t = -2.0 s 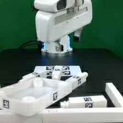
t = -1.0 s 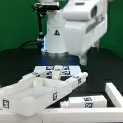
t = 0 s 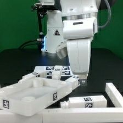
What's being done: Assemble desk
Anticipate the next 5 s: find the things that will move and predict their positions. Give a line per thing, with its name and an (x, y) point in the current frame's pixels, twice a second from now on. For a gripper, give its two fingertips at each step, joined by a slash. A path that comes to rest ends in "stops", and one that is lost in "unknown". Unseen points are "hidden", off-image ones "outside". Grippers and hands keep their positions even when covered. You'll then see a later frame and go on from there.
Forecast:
white desk leg: (85, 103) (85, 103) (85, 103) (85, 102) (92, 98) (95, 82) (92, 74) (92, 70) (97, 65) (101, 64) (102, 65)
gripper: (84, 83)/(85, 74) (88, 96)/(89, 86) (92, 106)/(93, 94) (91, 107)/(92, 97) (99, 103)/(99, 98) (102, 85)/(105, 81) (98, 82)/(101, 79) (89, 72)/(95, 69) (95, 66)/(103, 65) (97, 66)/(106, 65) (100, 65)/(107, 64)

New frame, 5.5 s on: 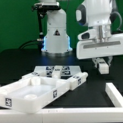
white desk leg: (102, 66) (106, 69) stops
white desk leg: (76, 81) (76, 81) (76, 81) (76, 81) (76, 81) (76, 81) (76, 81) (77, 81) (83, 72) (84, 70) (82, 73)
gripper: (100, 67)/(107, 67) (103, 71)/(110, 71) (92, 64)/(107, 62) (87, 64)/(104, 62) (80, 66)/(98, 64) (71, 72)/(89, 71) (69, 81)/(87, 81) (74, 81)/(82, 81) (80, 70)/(88, 70) (82, 70)/(89, 69) (78, 73)/(85, 73)

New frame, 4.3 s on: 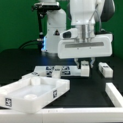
white desk leg: (85, 68) (82, 73) stops
gripper: (82, 69)/(89, 68) (78, 73)/(85, 73) (76, 71)/(88, 70) (68, 62)/(86, 61) (50, 62)/(68, 60) (46, 62)/(65, 59) (34, 63)/(53, 61) (32, 68)/(50, 65) (27, 68)/(44, 69) (17, 72)/(34, 74) (6, 75)/(23, 77)

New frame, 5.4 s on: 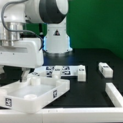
white desk tabletop: (31, 93) (32, 93) (42, 92) (51, 92) (55, 93) (52, 95) (57, 95) (63, 93) (68, 95) (73, 97) (76, 98)
gripper: (4, 80)/(20, 82) (8, 88)/(24, 91) (12, 89)/(19, 90) (29, 85)/(31, 85) (38, 86)/(39, 86) (39, 86)/(39, 86) (47, 87)/(47, 87) (64, 81)/(64, 82) (72, 85)/(72, 85) (74, 88)/(75, 88) (75, 88)/(75, 89)

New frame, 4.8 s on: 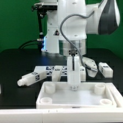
gripper: (74, 88)/(75, 89) (76, 86)/(79, 91) (79, 75)/(84, 82) (84, 71)/(99, 76) (89, 70)/(107, 73) (100, 70)/(118, 71) (98, 70)/(116, 70) (95, 65)/(113, 67) (100, 68)/(116, 69) (98, 69)/(115, 72) (100, 68)/(116, 72)

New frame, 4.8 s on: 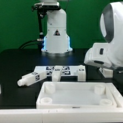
white desk leg: (106, 70) (106, 70) (105, 70) (101, 66) (96, 60) (100, 61) (105, 63) (107, 66) (105, 63) (106, 66) (108, 74)
gripper: (100, 68)/(116, 72) (99, 69)/(115, 72) (97, 70)/(113, 74) (101, 72)/(108, 73) (93, 60)/(101, 61) (97, 58)/(106, 59) (101, 56)/(111, 56) (104, 54)/(115, 52) (99, 46)/(110, 45) (101, 49)/(113, 48) (104, 57)/(115, 57)

